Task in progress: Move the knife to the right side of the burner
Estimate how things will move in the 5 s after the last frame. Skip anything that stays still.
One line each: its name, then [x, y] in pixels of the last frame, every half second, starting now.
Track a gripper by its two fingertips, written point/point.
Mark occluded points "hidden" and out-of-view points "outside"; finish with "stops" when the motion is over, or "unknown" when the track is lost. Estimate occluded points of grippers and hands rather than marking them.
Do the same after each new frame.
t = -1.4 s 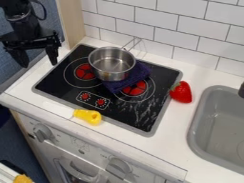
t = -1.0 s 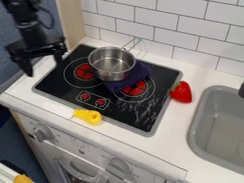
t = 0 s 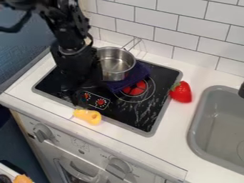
toy knife with yellow handle: [74, 113] [74, 113] [74, 113] [74, 113] [74, 113] [74, 109] [83, 86] [108, 93] [130, 96] [148, 86] [150, 86]
black robot gripper: [75, 106]/[94, 85] [87, 113]/[101, 91] [85, 119]/[97, 96] [85, 125]/[97, 104] [88, 123]/[95, 107] [87, 121]/[95, 106] [91, 102]/[107, 92] [101, 113]/[125, 112] [114, 113]/[139, 118] [133, 104]/[155, 110] [133, 102]/[155, 109]

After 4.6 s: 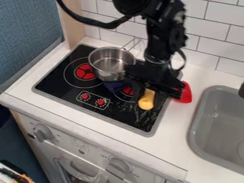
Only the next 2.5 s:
toy knife with yellow handle: [152, 84] [149, 87] [142, 92] [140, 94] stops
black robot gripper: [136, 102]/[158, 108] [131, 103]/[154, 109] [121, 104]/[150, 112] [112, 91]/[142, 100] [107, 69]/[138, 77] [104, 47]/[136, 55]

